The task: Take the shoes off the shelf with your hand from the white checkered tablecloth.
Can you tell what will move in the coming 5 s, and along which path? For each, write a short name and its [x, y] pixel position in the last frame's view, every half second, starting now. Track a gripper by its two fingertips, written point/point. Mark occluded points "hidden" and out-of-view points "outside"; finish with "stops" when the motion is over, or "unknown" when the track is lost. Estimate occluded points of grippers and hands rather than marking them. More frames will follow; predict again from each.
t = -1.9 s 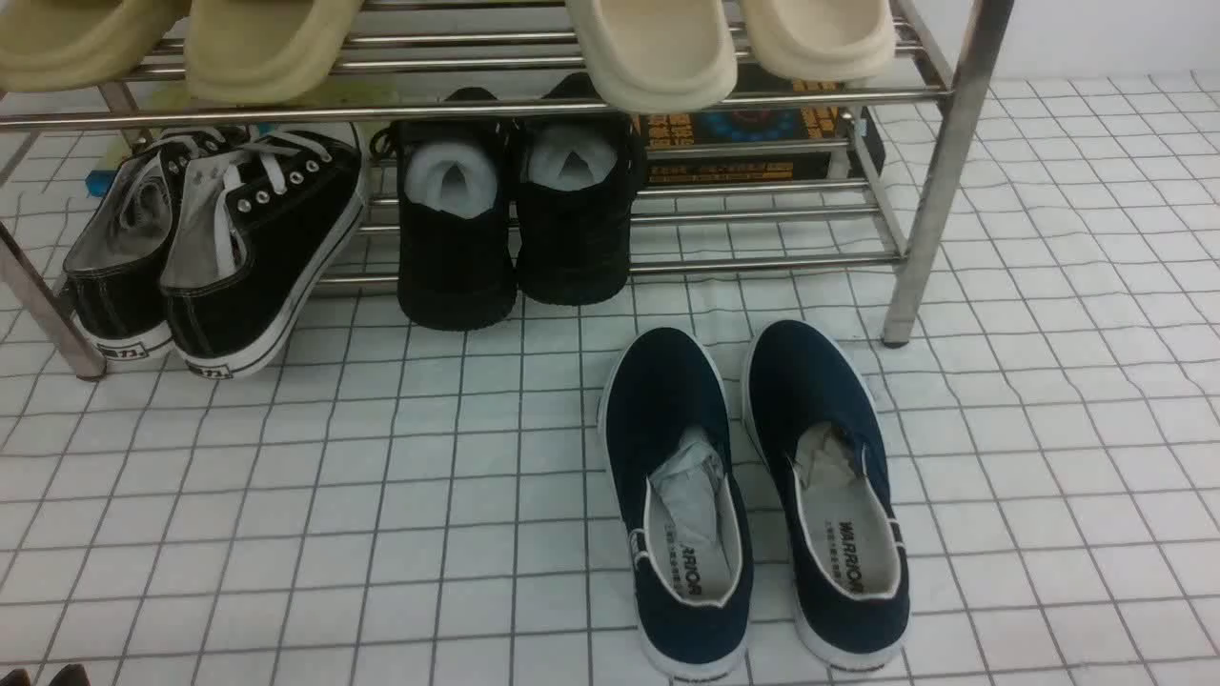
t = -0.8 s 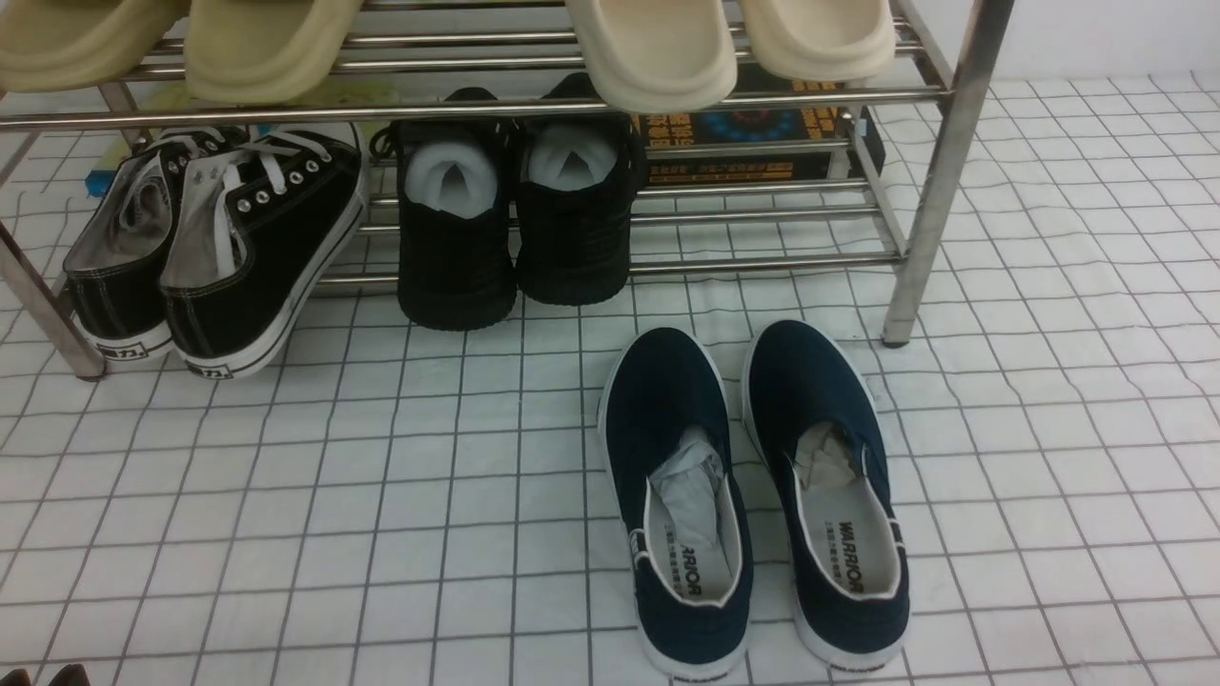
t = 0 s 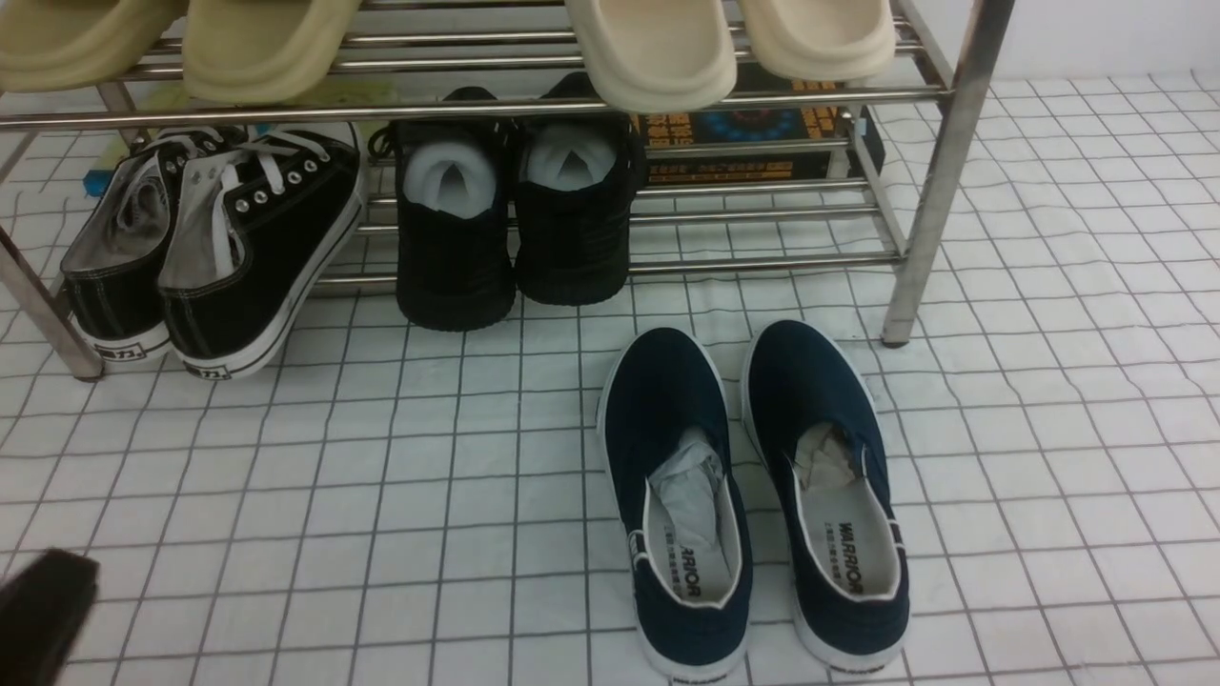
black canvas sneaker with white laces: [145, 244] [145, 244] [145, 244] [145, 244] [145, 244] [135, 237] [91, 349] [30, 543] [30, 552] stops
robot's left gripper: [75, 604]/[72, 585] [38, 588]/[38, 588] outside [33, 301]/[45, 287] [40, 301]/[98, 230] [74, 308]/[100, 274] outside outside outside [130, 272]/[197, 225] [183, 327]/[219, 304]

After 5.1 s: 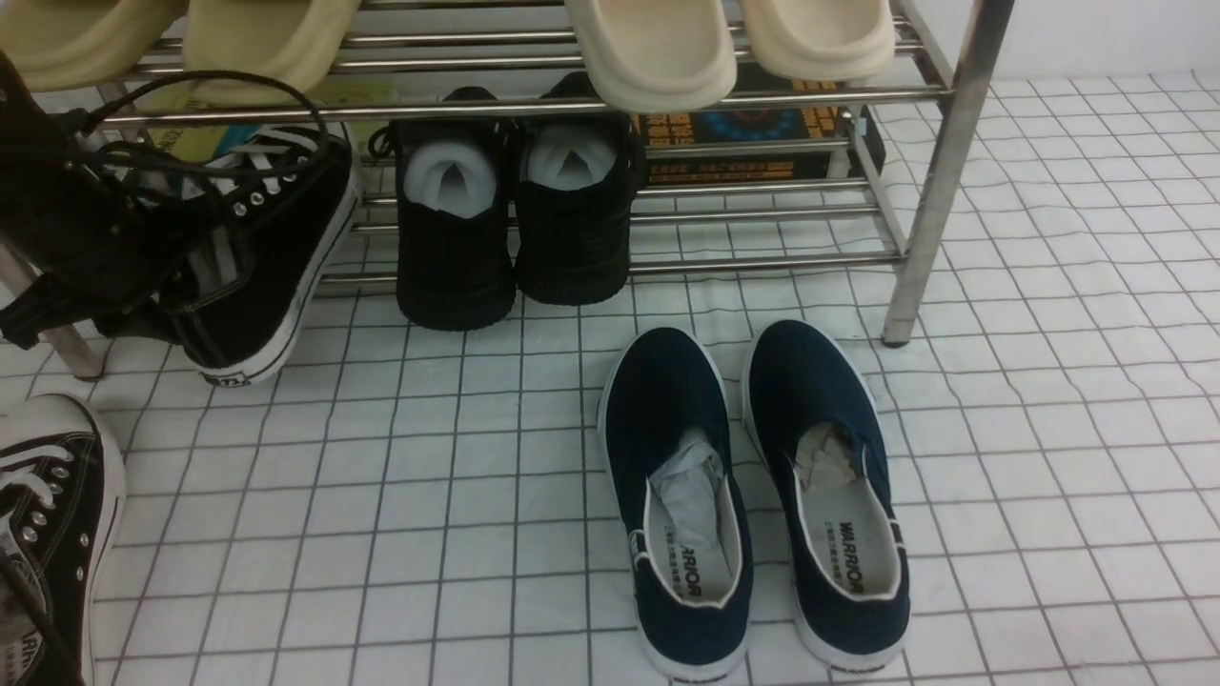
black canvas sneaker with white laces: [259, 253] [194, 349] [207, 477] [213, 537] stops
robot's left gripper: [190, 329]/[211, 316] [101, 439]/[106, 438] [118, 637]/[124, 634] [55, 539]/[124, 521] [74, 627]/[74, 627] outside [18, 632]/[22, 632] outside outside stops

